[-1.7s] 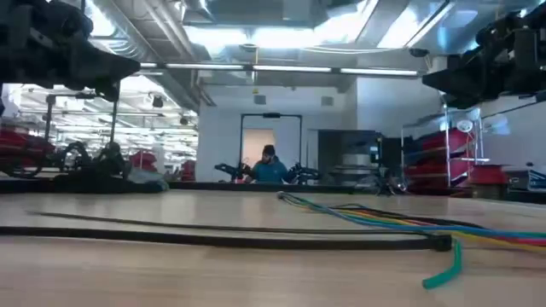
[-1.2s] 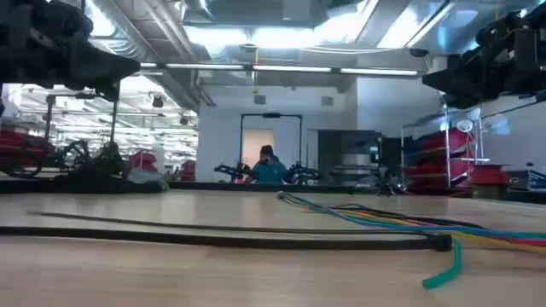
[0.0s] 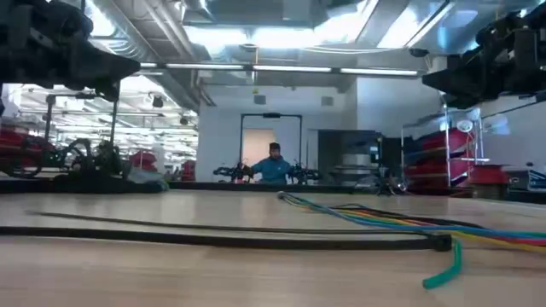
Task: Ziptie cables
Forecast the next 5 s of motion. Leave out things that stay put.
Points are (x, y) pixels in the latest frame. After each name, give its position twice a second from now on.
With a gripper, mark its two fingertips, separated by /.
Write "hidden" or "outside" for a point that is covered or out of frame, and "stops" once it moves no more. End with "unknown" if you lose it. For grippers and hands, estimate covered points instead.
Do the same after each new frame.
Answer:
left gripper: (140, 64)/(138, 68) (140, 64)/(138, 68) (140, 64)/(138, 68) (140, 64)/(138, 68) (140, 64)/(138, 68) (140, 63)/(139, 67) (141, 62)/(139, 67) (146, 37)/(144, 42) (195, 26)/(194, 32) (235, 61)/(234, 67) (236, 65)/(234, 70)
right gripper: (422, 78)/(423, 83) (422, 78)/(423, 83) (422, 78)/(423, 83) (422, 78)/(423, 83) (422, 78)/(423, 83) (422, 78)/(423, 83) (422, 78)/(423, 83) (423, 70)/(424, 75) (423, 56)/(424, 61) (409, 56)/(408, 64) (367, 104)/(365, 108)

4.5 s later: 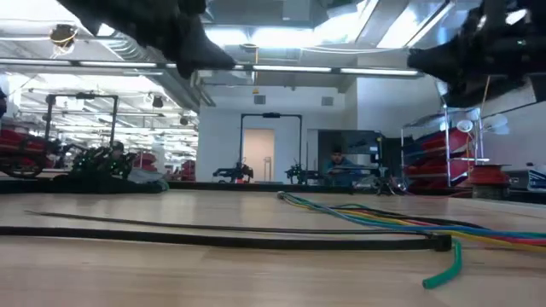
bundle of multicolored cables: (418, 226) (418, 226) (418, 226) (418, 226) (422, 225) (433, 223) (438, 223) stops
black zip tie: (232, 229) (232, 229) (232, 229) (232, 229) (229, 228) (221, 227) (215, 227) stops
black zip tie: (225, 241) (225, 241) (225, 241) (225, 241) (221, 241) (210, 240) (205, 239) stops
left gripper: (235, 61)/(234, 67) (236, 65)/(234, 70) (237, 68)/(235, 73) (238, 72)/(235, 77) (237, 72)/(235, 77) (237, 71)/(235, 78) (249, 68)/(247, 84) (281, 78)/(282, 95) (318, 116)/(317, 135) (322, 115)/(322, 139) (340, 153)/(345, 161)
right gripper: (409, 56)/(408, 64) (367, 104)/(365, 108) (324, 151)/(321, 152) (282, 199)/(278, 195) (300, 199)/(297, 196) (340, 200)/(337, 198) (361, 177)/(356, 172) (380, 123)/(375, 119) (431, 122)/(426, 119) (471, 133)/(464, 128) (470, 133)/(463, 128)

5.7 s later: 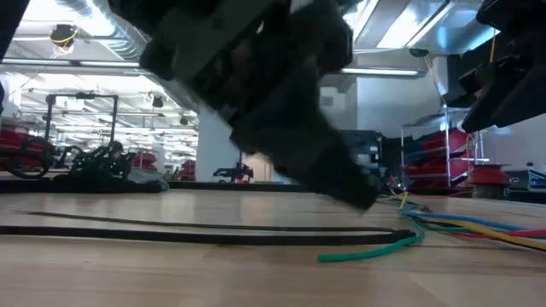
black zip tie: (215, 227) (234, 223) (253, 215) (260, 90) (252, 56) (273, 65) (282, 71) (286, 77) (293, 84) (300, 91) (301, 94)
left gripper: (366, 207)/(375, 193) (360, 221)/(368, 212) (352, 229)/(362, 223) (358, 79)/(362, 74) (369, 11)/(372, 7) (354, 4)/(357, 2) (346, 2)/(349, 0) (335, 7)/(337, 6) (319, 15)/(319, 16) (303, 23)/(301, 25) (313, 21)/(309, 30)
right gripper: (468, 132)/(462, 127) (463, 130)/(457, 126) (456, 129)/(450, 125) (439, 98)/(434, 92) (401, 66)/(397, 63) (354, 34)/(348, 47) (325, 17)/(322, 30) (312, 23)/(312, 31) (303, 36)/(304, 43) (294, 49)/(295, 55) (292, 53)/(293, 58)

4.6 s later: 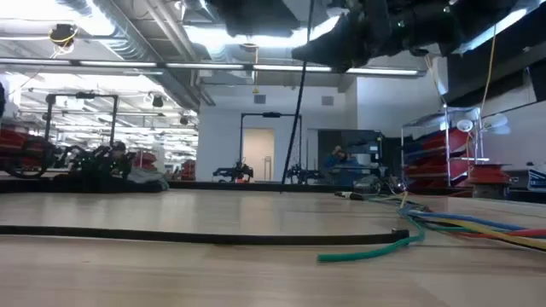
left gripper: (299, 25)/(298, 27) (316, 20)/(311, 30) (316, 17)/(311, 27) (312, 15)/(308, 23) (309, 12)/(306, 19) (311, 10)/(307, 17) (312, 9)/(309, 16) (312, 11)/(308, 18) (312, 12)/(309, 18) (310, 16)/(307, 22) (313, 8)/(310, 14)
right gripper: (292, 52)/(293, 57) (292, 53)/(293, 58) (297, 62)/(301, 72) (303, 73)/(310, 89) (304, 84)/(313, 106) (287, 94)/(294, 116) (285, 92)/(292, 111) (294, 86)/(298, 99) (308, 82)/(317, 111) (311, 73)/(321, 101) (293, 85)/(304, 113)

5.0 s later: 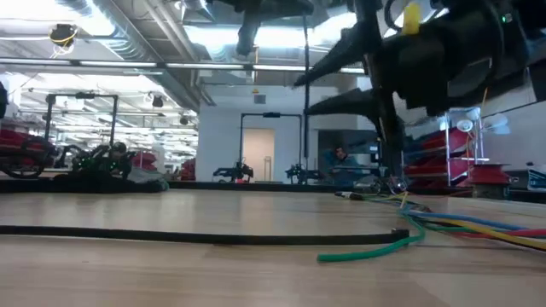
black zip tie: (307, 85) (307, 68) (290, 49) (291, 60) (291, 20) (291, 18) stops
left gripper: (313, 8)/(310, 14) (313, 8)/(310, 14) (309, 18)/(306, 24) (291, 40)/(288, 45) (288, 29)/(285, 34) (290, 20)/(287, 24) (290, 15)/(288, 20) (289, 9)/(286, 13) (290, 10)/(288, 15) (291, 12)/(289, 16) (292, 15)/(290, 19)
right gripper: (293, 85)/(304, 113) (288, 87)/(291, 96) (276, 60)/(278, 66) (288, 58)/(289, 62) (290, 9)/(291, 14) (291, 4)/(292, 9) (292, 1)/(293, 4) stops

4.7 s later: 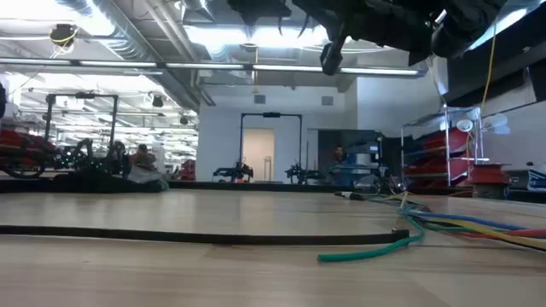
black zip tie: (292, 14) (292, 14) (292, 13) (292, 11) (294, 26) (294, 42) (296, 57) stops
left gripper: (292, 12)/(289, 16) (293, 16)/(290, 21) (291, 18)/(288, 23) (290, 22)/(288, 27) (297, 35)/(294, 40) (296, 42)/(293, 46) (297, 49)/(294, 54) (299, 52)/(296, 57) stops
right gripper: (291, 0)/(293, 2) (290, 0)/(291, 1) (291, 0)/(292, 1) (294, 0)/(295, 0) (293, 2)/(293, 5) (290, 21)/(290, 25) (288, 44)/(289, 48) (298, 45)/(296, 54) (314, 35)/(310, 51) (329, 25)/(323, 48) (310, 6)/(302, 30)

